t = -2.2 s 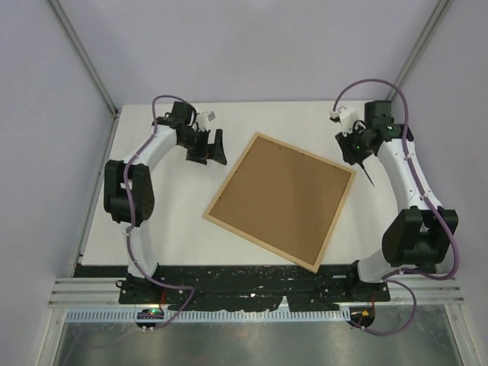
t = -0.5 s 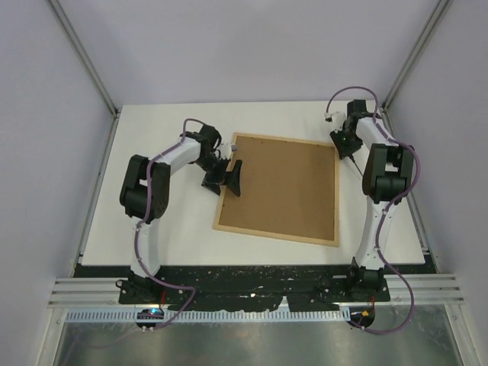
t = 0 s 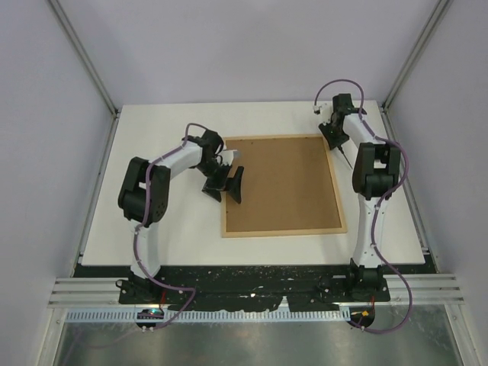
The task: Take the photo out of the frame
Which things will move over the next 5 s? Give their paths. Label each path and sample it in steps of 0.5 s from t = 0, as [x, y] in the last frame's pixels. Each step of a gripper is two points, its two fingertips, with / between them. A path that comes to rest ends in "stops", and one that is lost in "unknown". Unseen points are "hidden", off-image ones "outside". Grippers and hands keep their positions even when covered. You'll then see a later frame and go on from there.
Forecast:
red-handled screwdriver: [342, 152] [351, 134] [334, 136] [318, 138] [310, 142] [304, 150] [293, 159] [288, 163] stops
robot's left gripper: [221, 200]/[240, 201] [222, 159]/[240, 165] [272, 141]/[281, 147] [292, 154]/[299, 158] [304, 155]/[306, 156] [305, 158]/[305, 158] [282, 171]/[282, 172] stops
robot's right gripper: [331, 149]/[335, 146] [335, 124]/[341, 122] [300, 121]/[302, 121] [302, 118]/[301, 120] [301, 119]/[300, 120] [300, 122]/[299, 124] [304, 136]/[308, 129] [296, 168]/[294, 163] [291, 172]/[289, 168] [288, 168]/[288, 164] [286, 164]/[285, 162]

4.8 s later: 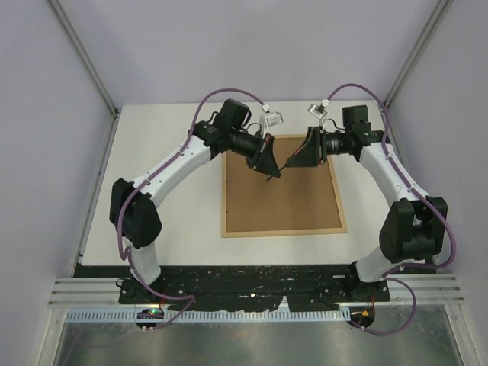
red-handled screwdriver: [288, 163] [287, 166] [283, 169] [260, 190] [252, 195] [250, 195] [250, 197] [250, 197] [249, 197] [249, 198] [243, 196]
robot's left gripper: [280, 174]/[280, 175] [278, 176]/[279, 177] [241, 160]/[254, 165] [213, 199]/[229, 200] [221, 199]/[235, 195] [224, 199]/[236, 192] [223, 199]/[232, 194] [223, 199]/[229, 197] [225, 199]/[227, 198] stops
robot's right gripper: [287, 165]/[286, 162] [285, 166]/[284, 165] [282, 171]/[282, 171] [254, 190]/[256, 191] [248, 194]/[250, 195] [247, 194]/[249, 195] [247, 196]/[249, 197] [247, 197]/[249, 198] [246, 196]/[247, 197] [245, 197]/[247, 198] [240, 195]/[243, 196]

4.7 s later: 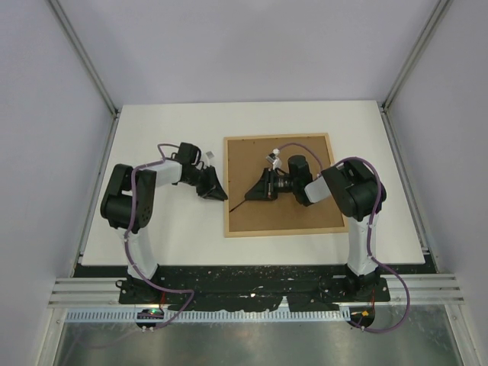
wooden picture frame: [282, 184] [282, 185] [281, 191] [284, 191] [284, 191] [287, 191] [287, 191] [288, 191] [289, 192] stops
red-handled screwdriver: [249, 198] [238, 193] [230, 198] [256, 159] [256, 160] [249, 169] [249, 169] [250, 171] [251, 173] [252, 179] [252, 184]
robot's left gripper: [225, 199]/[227, 198] [224, 200]/[226, 199] [223, 204]/[225, 203] [223, 201]/[230, 197] [225, 193]/[229, 191] [228, 195]/[232, 192] [229, 196]/[233, 193] [229, 197]/[234, 195] [231, 197]/[234, 196] [234, 204]/[236, 203] [234, 209]/[236, 208]
robot's right gripper: [245, 198]/[247, 199] [230, 192]/[234, 192] [223, 197]/[228, 196] [249, 156]/[251, 158] [251, 156]/[253, 158] [244, 165]/[246, 166] [245, 167]/[247, 168] [246, 167]/[248, 168] [247, 169]/[249, 171] [247, 174]/[249, 176] [246, 181]/[248, 182]

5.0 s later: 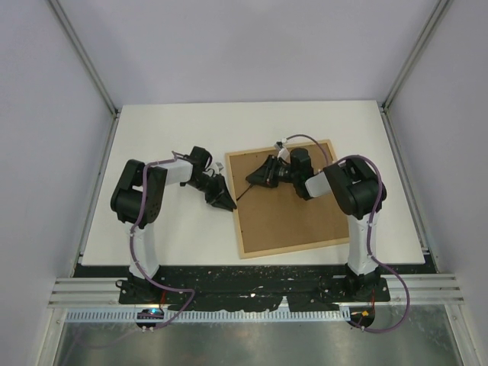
wooden picture frame: [289, 196] [289, 196] [289, 196] [289, 196] [290, 196] [296, 201] [297, 201] stops
red-handled screwdriver: [252, 185] [240, 183] [264, 159] [270, 158] [265, 147] [258, 155] [253, 158] [254, 159] [254, 160] stops
robot's left gripper: [234, 209]/[236, 208] [234, 209]/[235, 207] [222, 190]/[232, 186] [227, 184]/[235, 181] [235, 187]/[236, 187] [240, 189]/[241, 189] stops
robot's right gripper: [246, 180]/[248, 182] [227, 176]/[231, 176] [254, 153]/[257, 154] [261, 152]/[264, 153] [257, 141]/[259, 143] [249, 147]/[251, 149] [245, 152]/[248, 153] [248, 153]/[250, 155] [252, 152]/[254, 154] [246, 155]/[248, 157] [246, 158]/[248, 160]

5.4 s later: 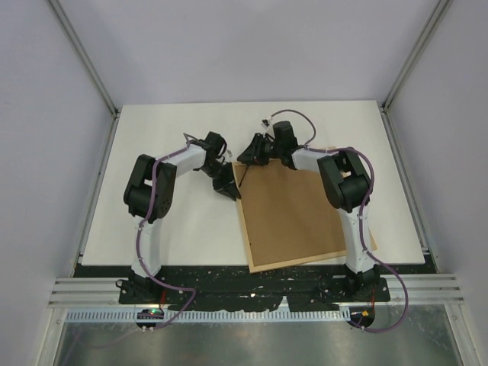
wooden picture frame: [298, 207] [297, 207] [294, 205] [292, 203] stops
red-handled screwdriver: [248, 167] [239, 168] [252, 160] [308, 152] [355, 162] [358, 169] [358, 173] [357, 173] [357, 169] stops
robot's left gripper: [239, 198]/[240, 198] [236, 201]/[237, 201] [235, 200]/[236, 199] [225, 172]/[233, 169] [227, 180]/[236, 177] [229, 181]/[235, 179] [231, 180]/[232, 180] [230, 173]/[235, 172] [224, 183]/[236, 181] [229, 197]/[240, 195] [231, 197]/[238, 196]
robot's right gripper: [237, 161]/[240, 162] [228, 164]/[233, 164] [230, 162]/[234, 162] [324, 132]/[328, 133] [349, 161]/[355, 160] [351, 167]/[356, 166] [350, 174]/[356, 173] [349, 171]/[354, 171] [350, 164]/[355, 163] stops

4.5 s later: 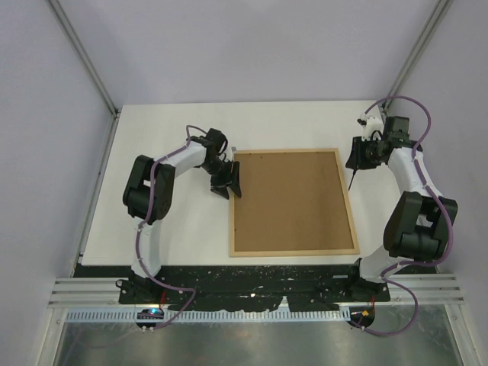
robot's left gripper: [229, 197]/[240, 195] [231, 197]/[238, 196] [232, 197]/[235, 196] [232, 192]/[233, 192] [225, 183]/[237, 181] [220, 210]/[232, 209] stops

